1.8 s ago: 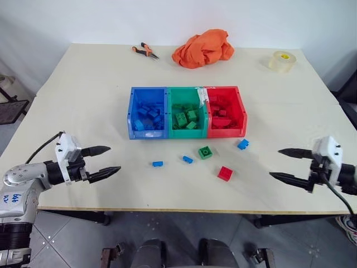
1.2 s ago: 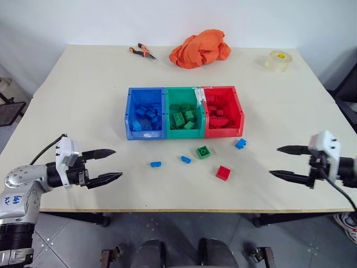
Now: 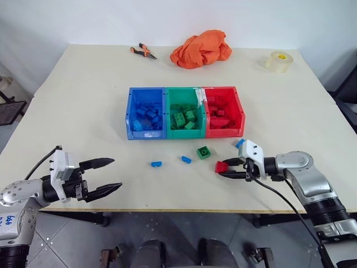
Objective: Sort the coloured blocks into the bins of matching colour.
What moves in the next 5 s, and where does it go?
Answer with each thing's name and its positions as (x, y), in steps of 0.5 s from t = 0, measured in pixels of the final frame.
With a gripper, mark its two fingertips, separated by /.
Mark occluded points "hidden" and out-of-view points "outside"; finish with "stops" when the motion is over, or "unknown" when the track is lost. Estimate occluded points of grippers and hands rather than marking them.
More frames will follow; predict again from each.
red square block: (221, 167) (221, 132) (216, 112) (219, 112) (219, 112) (219, 112) (219, 112) hidden (213, 112) hidden (215, 112)
blue square block: (240, 143) (239, 143) (237, 143) (240, 143) (240, 143) (240, 145) (240, 154) (186, 116) (141, 119) (142, 124) (144, 124)
left gripper: (115, 160)/(123, 183) (116, 154)/(124, 178) (116, 150)/(124, 173) (120, 147)/(127, 169) (122, 146)/(128, 169) (121, 151)/(127, 174) (115, 150)/(123, 173) (113, 146)/(120, 170) (116, 145)/(124, 169) (117, 147)/(125, 171) (120, 150)/(126, 174)
right gripper: (222, 161)/(218, 173) (223, 127)/(217, 138) (226, 93)/(213, 110) (255, 136)/(246, 156) (260, 139)/(246, 154) (241, 138)/(229, 150) (236, 149)/(230, 157) (184, 110)/(176, 121) (141, 97)/(129, 111) (175, 100)/(162, 121) (231, 147)/(225, 168)

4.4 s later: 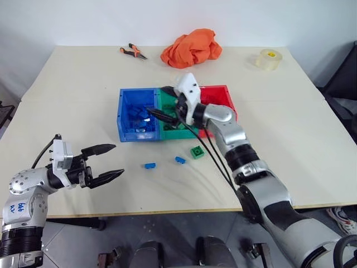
green square block: (197, 152) (199, 152) (200, 152) (201, 149) (205, 147) (191, 127) (187, 120) (187, 120) (187, 120) (187, 120) hidden
small blue block: (180, 160) (181, 160) (183, 160) (183, 160) (183, 160) (183, 160) (183, 160) (183, 160) (183, 160) (184, 158) (169, 130)
left gripper: (117, 146)/(124, 170) (119, 150)/(126, 175) (123, 147)/(128, 172) (121, 150)/(127, 176) (120, 151)/(127, 176) (122, 147)/(129, 173) (121, 147)/(128, 172) (122, 148)/(128, 174) (119, 155)/(125, 181) (114, 163)/(118, 192) (112, 159)/(116, 188)
right gripper: (160, 88)/(146, 109) (234, 147)/(228, 169) (221, 144)/(215, 165) (206, 142)/(201, 157) (204, 141)/(199, 154) (192, 104)/(181, 122) (221, 121)/(212, 143) (225, 145)/(220, 169) (194, 150)/(190, 173) (181, 153)/(178, 165) (165, 126)/(163, 133)

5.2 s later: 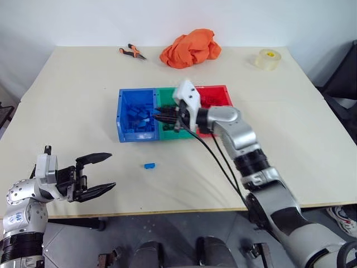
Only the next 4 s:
red square block: hidden hidden hidden (212, 112) (218, 112) (220, 113) (224, 113) stops
blue square block: (141, 125) (140, 125) (139, 125) (141, 125) (146, 125) (149, 124) (152, 124) stops
green square block: hidden hidden hidden (184, 120) (189, 120) (192, 120) (195, 121) stops
small blue block: (158, 113) (151, 114) (144, 115) (142, 115) (148, 115) (151, 115) (154, 115) (155, 114) hidden
small blue block: (150, 166) (149, 166) (148, 166) (149, 166) (154, 164) (156, 164) (158, 163) (154, 148) (154, 118)
left gripper: (112, 155)/(116, 183) (108, 158)/(115, 185) (104, 161)/(113, 187) (88, 174)/(102, 199) (99, 172)/(113, 194) (141, 154)/(150, 173) (160, 157)/(164, 168) (158, 146)/(160, 150) (156, 110)/(163, 119)
right gripper: (155, 108)/(152, 116) (179, 120)/(177, 134) (203, 132)/(203, 153) (225, 141)/(227, 166) (229, 140)/(230, 165) (229, 143)/(229, 168) (231, 142)/(229, 167) (233, 140)/(228, 165) (232, 139)/(227, 164)

